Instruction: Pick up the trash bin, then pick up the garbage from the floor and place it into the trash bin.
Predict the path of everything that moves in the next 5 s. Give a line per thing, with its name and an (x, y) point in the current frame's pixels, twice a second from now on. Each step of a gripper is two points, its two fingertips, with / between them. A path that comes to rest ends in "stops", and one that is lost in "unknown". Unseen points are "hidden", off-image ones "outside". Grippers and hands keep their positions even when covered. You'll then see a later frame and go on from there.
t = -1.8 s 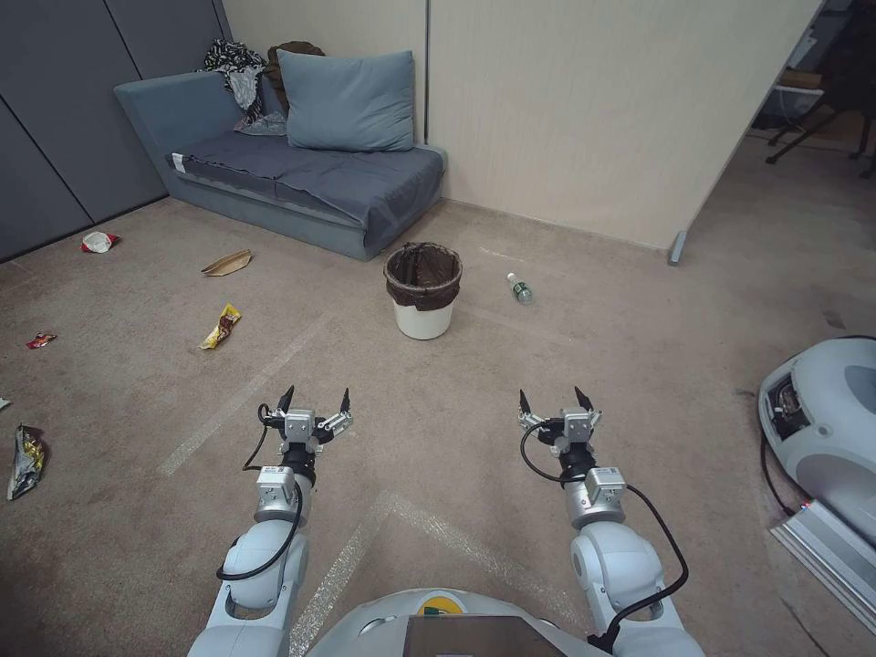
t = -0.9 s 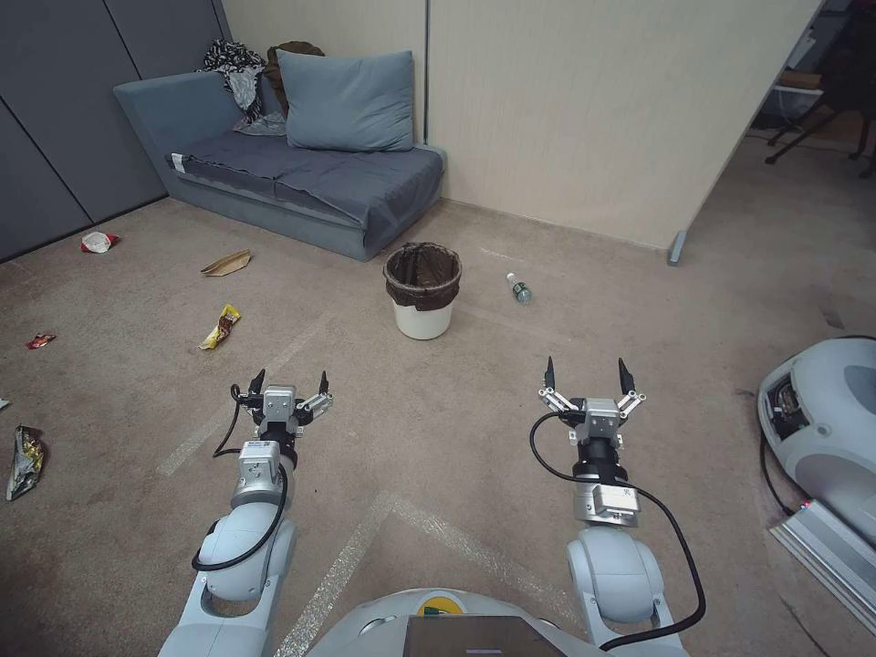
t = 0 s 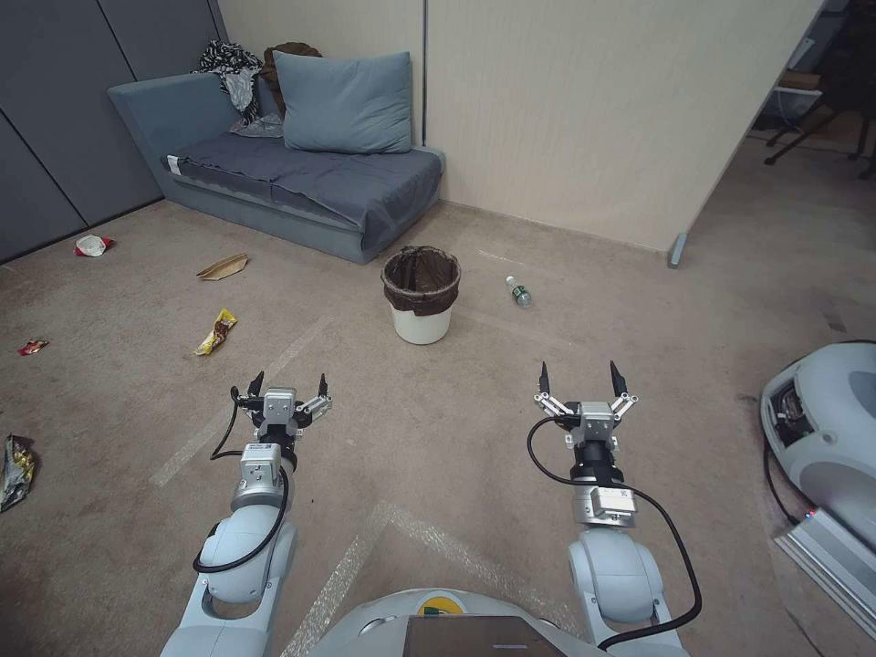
white trash bin with black liner: (420, 294) (420, 319) (421, 361) (422, 394) (422, 409) (423, 423) stops
clear plastic bottle with green label: (519, 292) (527, 313) (538, 346) (546, 368) hidden hidden hidden hidden (557, 401) stops
yellow and brown snack wrapper: (216, 333) (199, 361) (171, 407) (149, 444) (140, 460) (130, 476) (126, 482) stops
robot's left gripper: (265, 370)/(325, 371) (266, 372)/(326, 373) (269, 372)/(328, 374) (270, 372)/(330, 374) (277, 374)/(336, 377) (309, 391)/(364, 387) (343, 405)/(390, 393) (343, 409)/(385, 396) (336, 418)/(378, 403) (348, 423)/(389, 412) (355, 425)/(389, 417)
robot's right gripper: (609, 363)/(545, 363) (608, 363)/(544, 364) (606, 363)/(542, 364) (605, 359)/(540, 362) (602, 357)/(537, 362) (604, 356)/(539, 360) (607, 356)/(541, 361) (608, 356)/(541, 361) (595, 356)/(530, 362) (591, 355)/(527, 362) (586, 356)/(522, 363)

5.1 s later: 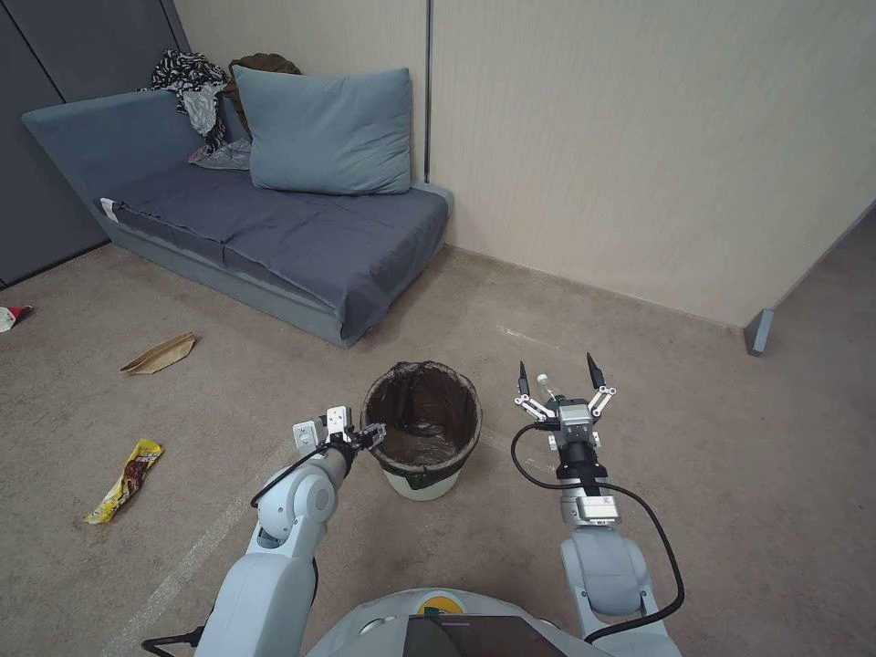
white trash bin with black liner: (423, 428) (419, 430) (420, 433) (411, 444) (409, 432) (416, 426) stops
clear plastic bottle with green label: (557, 401) (557, 401) (557, 401) (557, 401) (557, 401) (557, 401) (557, 401) (557, 401) (562, 421) (567, 437) (567, 437)
yellow and brown snack wrapper: (126, 482) (126, 482) (129, 481) (127, 482) (126, 482) (126, 482) (126, 482) (126, 482) (107, 514) (92, 540) (93, 539)
robot's left gripper: (358, 425)/(388, 417) (376, 426)/(383, 424) (381, 432)/(383, 432) (366, 433)/(366, 433) (354, 415)/(354, 415) (356, 405)/(356, 405) (362, 405)/(362, 405) stops
robot's right gripper: (586, 356)/(522, 363) (585, 355)/(522, 363) (584, 354)/(521, 362) (583, 348)/(519, 357) (586, 350)/(522, 357) (591, 351)/(526, 358) (611, 359)/(546, 361) (623, 367)/(556, 367) (626, 365)/(559, 366) (617, 361)/(550, 366) (621, 365)/(561, 371)

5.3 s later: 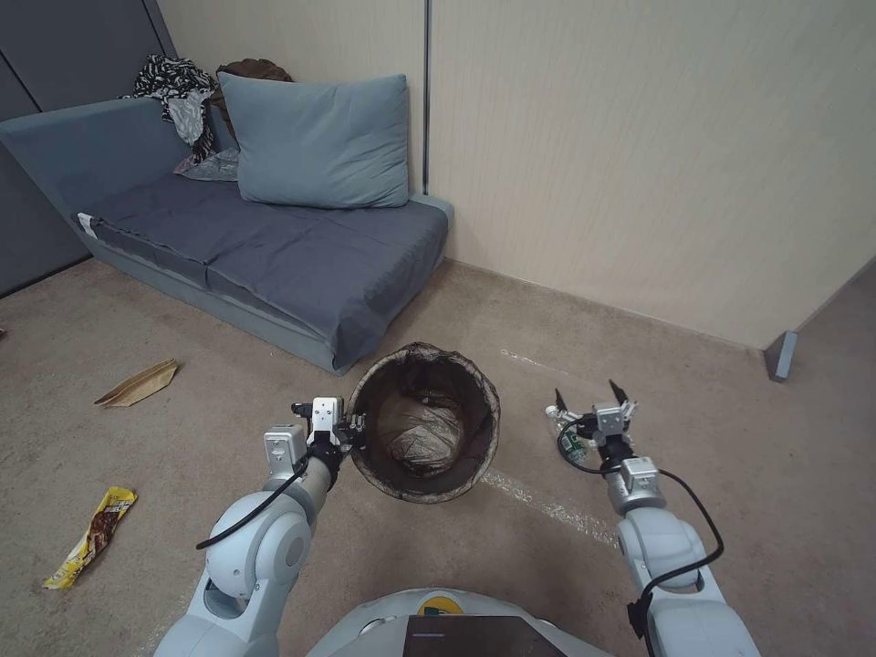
white trash bin with black liner: (424, 423) (428, 426) (428, 427) (430, 430) (428, 432) (427, 433) (427, 433) (428, 434) (428, 436) (432, 438) (437, 440)
clear plastic bottle with green label: (567, 437) (567, 437) (567, 437) (567, 437) (567, 437) (567, 437) (567, 438) (568, 439) (557, 409) (518, 357) (475, 350)
robot's left gripper: (367, 403)/(367, 403) (370, 401)/(370, 401) (373, 404)/(373, 404) (374, 407)/(374, 407) (372, 409)/(372, 409) (372, 410)/(372, 410) (372, 409)/(372, 409) (372, 408)/(372, 408) (373, 411)/(373, 411) (376, 415)/(376, 415) (386, 418)/(387, 418)
robot's right gripper: (620, 372)/(563, 378) (586, 400)/(542, 411) (574, 414)/(535, 428) (571, 415)/(534, 427) (579, 420)/(542, 431) (582, 429)/(547, 438) (575, 445)/(558, 448) (575, 448)/(562, 450) (569, 417)/(556, 420) (529, 335)/(513, 341) (447, 339)/(431, 351)

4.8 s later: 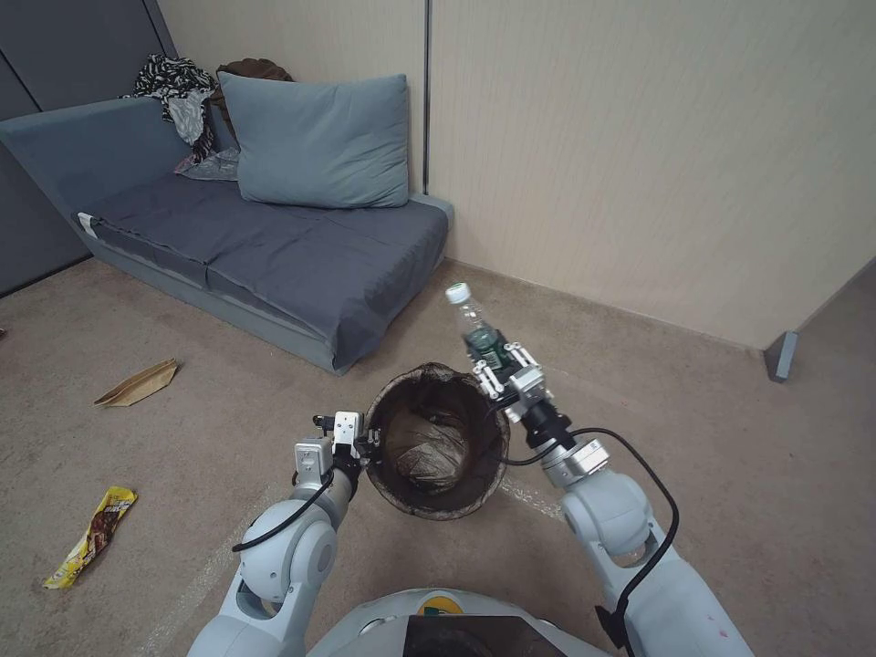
white trash bin with black liner: (437, 441) (437, 440) (438, 439) (438, 438) (436, 437) (429, 434) (421, 427) stops
clear plastic bottle with green label: (482, 335) (465, 373) (449, 411) (434, 445) (432, 456) (426, 451) (418, 443) stops
yellow and brown snack wrapper: (93, 538) (93, 538) (93, 538) (93, 538) (93, 538) (93, 538) (93, 538) (94, 537) (114, 520) (163, 478) (235, 436)
robot's left gripper: (383, 417)/(384, 417) (387, 418)/(387, 418) (386, 416)/(386, 416) (384, 414)/(384, 414) (382, 414)/(382, 414) (377, 409)/(378, 409) (367, 404)/(367, 404) stops
robot's right gripper: (476, 326)/(459, 337) (428, 362)/(413, 375) (425, 383)/(406, 401) (442, 377)/(400, 416) (445, 372)/(399, 412) (542, 308)/(478, 326) (611, 360)/(550, 359) (595, 382)/(543, 381) (595, 377)/(543, 376) (595, 371)/(543, 370) (596, 367)/(543, 366)

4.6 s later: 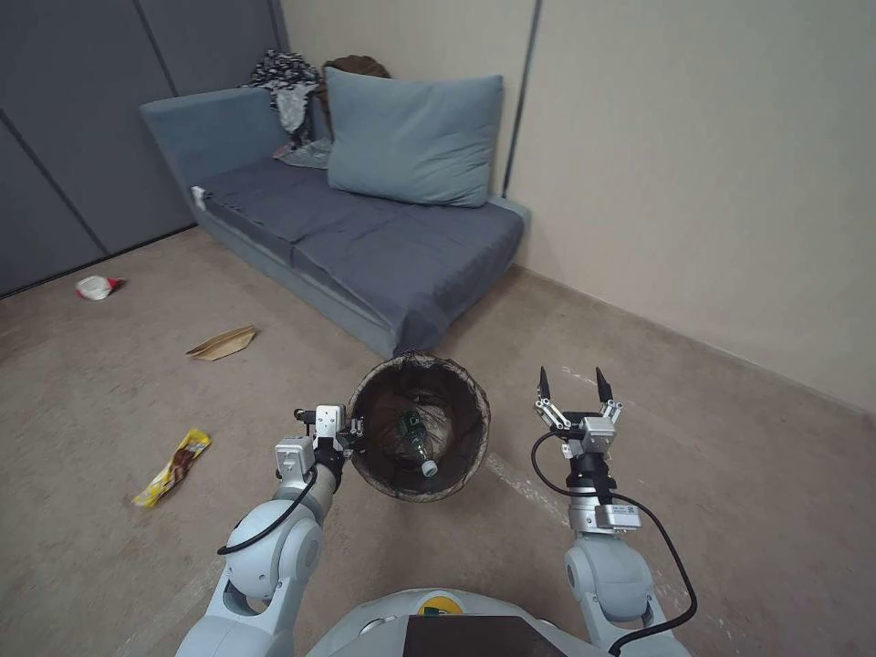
white trash bin with black liner: (419, 427) (420, 426) (422, 424) (422, 422) (422, 415) (418, 412) (413, 408) (410, 406) (409, 404) (408, 402) (398, 392)
clear plastic bottle with green label: (418, 442) (419, 441) (420, 439) (420, 435) (416, 428) (411, 425) (407, 421) (404, 419) (405, 417) (407, 413) (397, 404)
yellow and brown snack wrapper: (172, 469) (251, 427) (330, 385) (383, 376) hidden hidden hidden hidden hidden (439, 468) (439, 467)
robot's left gripper: (366, 404)/(366, 404) (367, 403)/(367, 403) (368, 402)/(368, 402) (368, 401)/(368, 401) (368, 394)/(368, 394) (366, 390)/(366, 390) (358, 384)/(358, 384) (356, 383)/(356, 383) (355, 383)/(355, 383) (354, 380)/(354, 380) (344, 369)/(344, 369)
robot's right gripper: (595, 371)/(543, 370) (595, 367)/(543, 366) (596, 366)/(543, 365) (596, 365)/(543, 365) (595, 365)/(542, 365) (595, 362)/(536, 363) (588, 358)/(528, 361) (588, 357)/(528, 360) (583, 360)/(524, 363) (579, 356)/(518, 363) (580, 349)/(519, 360)

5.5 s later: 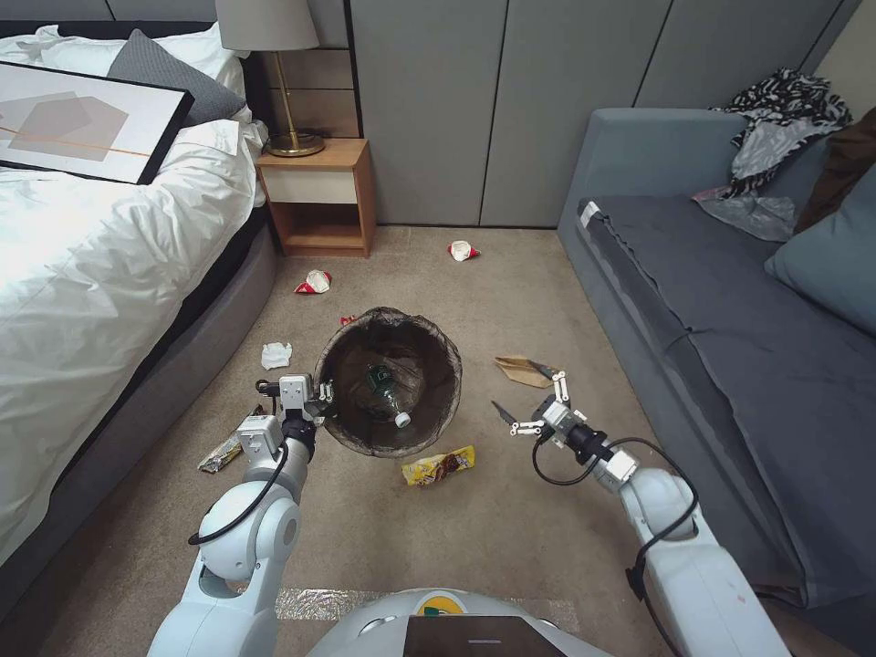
robot's right gripper: (528, 360)/(493, 399) (488, 393)/(475, 439) (457, 426)/(454, 473) (446, 432)/(446, 478) (445, 433)/(445, 479) (432, 435)/(432, 479) (434, 446)/(433, 489) (436, 459)/(435, 493) (440, 459)/(438, 492) (440, 457)/(438, 481) (441, 463)/(440, 465)

